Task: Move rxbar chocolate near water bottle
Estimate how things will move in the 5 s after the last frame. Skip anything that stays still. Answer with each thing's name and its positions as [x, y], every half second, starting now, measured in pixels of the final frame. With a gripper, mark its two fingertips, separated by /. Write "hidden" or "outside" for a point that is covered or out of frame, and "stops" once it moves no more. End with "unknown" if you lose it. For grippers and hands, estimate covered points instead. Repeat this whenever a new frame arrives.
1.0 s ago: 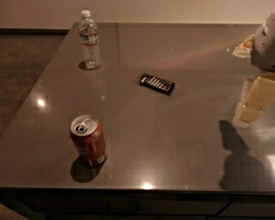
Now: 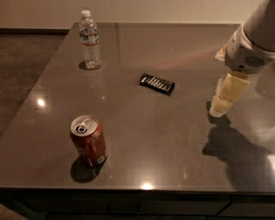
black RXBAR chocolate bar: [157, 84] [157, 84] [157, 84] [157, 84] [157, 84] [157, 84] [156, 84] [154, 86] [152, 86] [146, 79] [141, 77]
robot gripper: [215, 114]/[217, 56] [202, 109]/[207, 59] [189, 106]/[197, 62] [176, 103]/[187, 66] [165, 102]/[176, 71] [159, 101]/[169, 76] [156, 97]/[164, 79] [157, 94]/[162, 82] [156, 91]/[159, 82] [150, 83]/[153, 75] [144, 77]/[147, 70]

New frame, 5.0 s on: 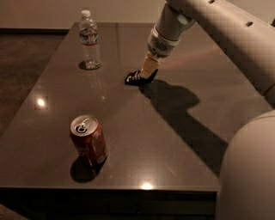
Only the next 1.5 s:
black RXBAR chocolate bar: [141, 77] [140, 84] stops
robot gripper: [144, 77]/[147, 70] [137, 69]/[139, 65] [135, 69]/[137, 65] [135, 70]/[137, 66]

